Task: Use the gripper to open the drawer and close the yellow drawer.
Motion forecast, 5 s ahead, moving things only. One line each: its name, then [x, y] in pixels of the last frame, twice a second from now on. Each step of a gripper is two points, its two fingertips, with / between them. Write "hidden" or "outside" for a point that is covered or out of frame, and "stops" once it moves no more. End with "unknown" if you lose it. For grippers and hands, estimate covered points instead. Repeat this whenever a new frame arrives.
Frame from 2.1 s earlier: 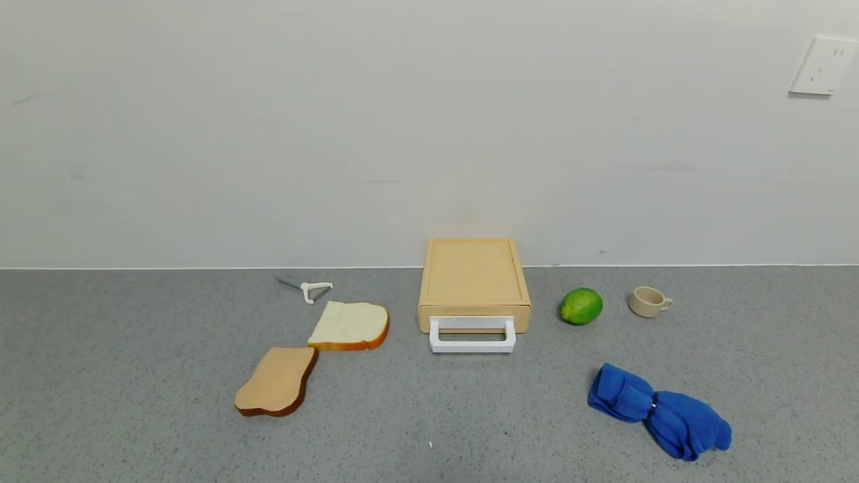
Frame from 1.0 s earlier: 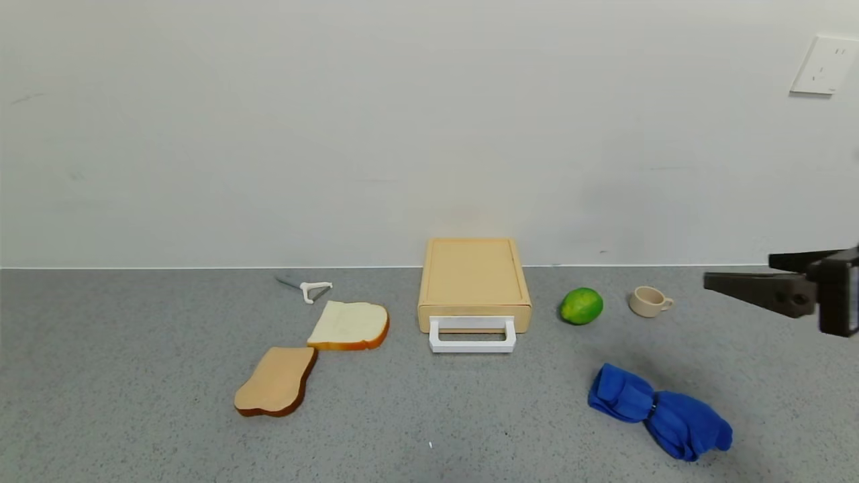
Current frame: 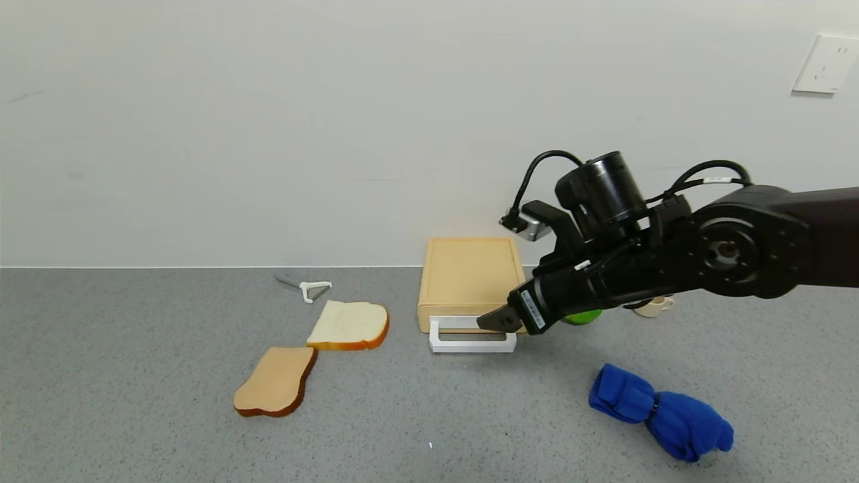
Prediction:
robot's right gripper: [480, 324]/[527, 293] [448, 349]/[490, 314] [452, 349]/[477, 328] [466, 336]/[469, 334] [464, 332]/[467, 330] [466, 331]/[468, 330] [472, 331]/[475, 331] [483, 334]/[486, 333] [490, 332]/[493, 331] [497, 344]/[500, 343] [501, 362]/[504, 361]

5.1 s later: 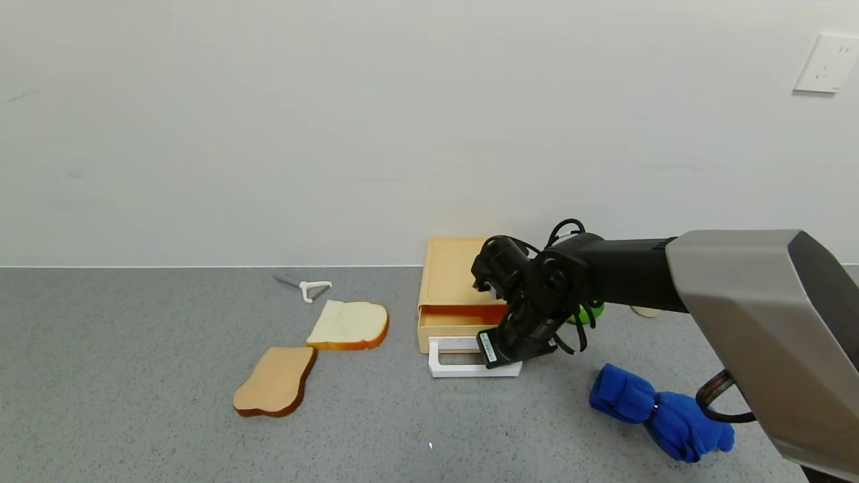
yellow drawer with white handle: [475, 311] [475, 322] [476, 335] [478, 349] [478, 356] [478, 363] stops
robot's right gripper: [502, 363]/[505, 363] [504, 378]/[507, 378] [506, 397]/[509, 396] [512, 411]/[515, 410] [512, 420]/[516, 419] [513, 428]/[517, 427] [518, 405]/[522, 404] [561, 367]/[564, 366] [614, 359]/[616, 357] [626, 363]/[628, 361] [622, 370]/[624, 368]

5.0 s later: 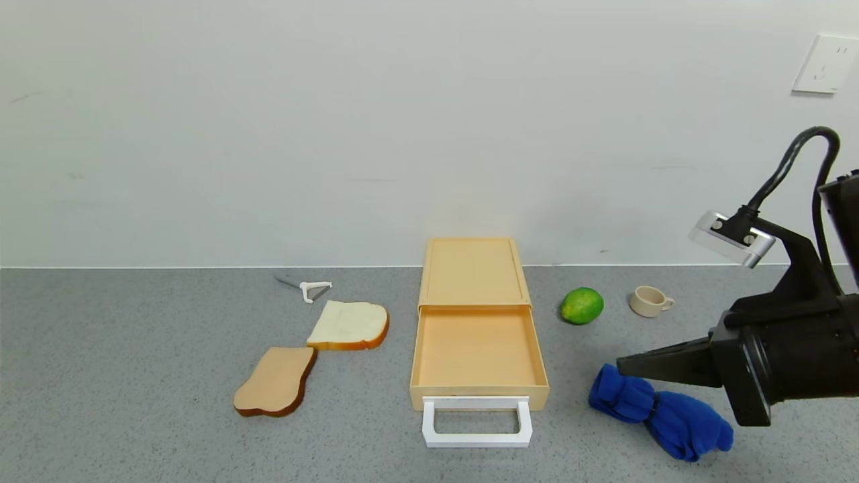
robot's right gripper: [622, 370]/[624, 368] [618, 373]/[620, 371] [603, 386]/[605, 384] [555, 391]/[559, 389] [510, 400]/[514, 398] [481, 409]/[485, 408] [461, 422]/[465, 421] [460, 422]/[464, 421] [462, 417]/[465, 416] [464, 410]/[468, 409] [464, 399]/[468, 398]

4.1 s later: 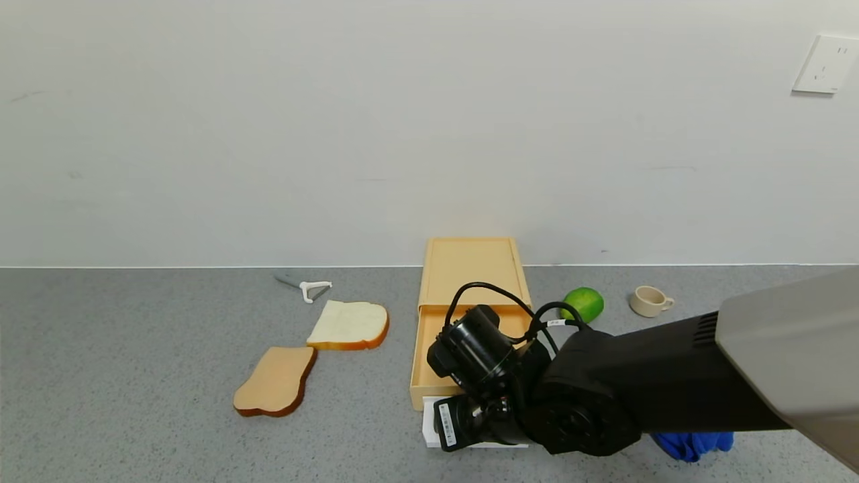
yellow drawer with white handle: [478, 365] [478, 359] [478, 354] [478, 346] [475, 337] [475, 320] [474, 304] [474, 295] stops
robot's right gripper: [461, 416]/[465, 415] [464, 407]/[468, 406] [466, 395]/[469, 395] [471, 381]/[474, 381] [471, 371]/[474, 371] [470, 354]/[473, 353] [470, 334]/[473, 333] [472, 325]/[475, 324] [472, 323]/[475, 323] [469, 322]/[472, 322] [483, 301]/[486, 301]

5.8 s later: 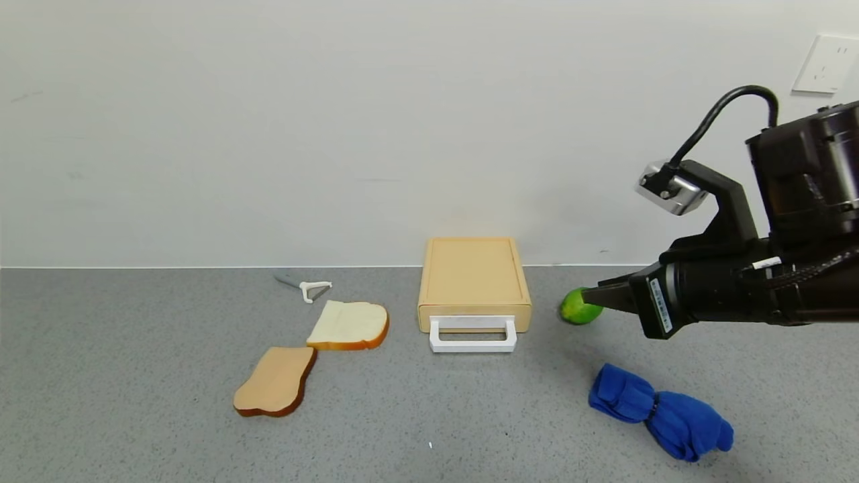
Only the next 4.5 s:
robot's right gripper: [587, 299]/[603, 290] [588, 312]/[626, 292] [577, 307]/[623, 284] [598, 308]/[649, 284] [698, 304]/[767, 283] outside outside outside outside outside

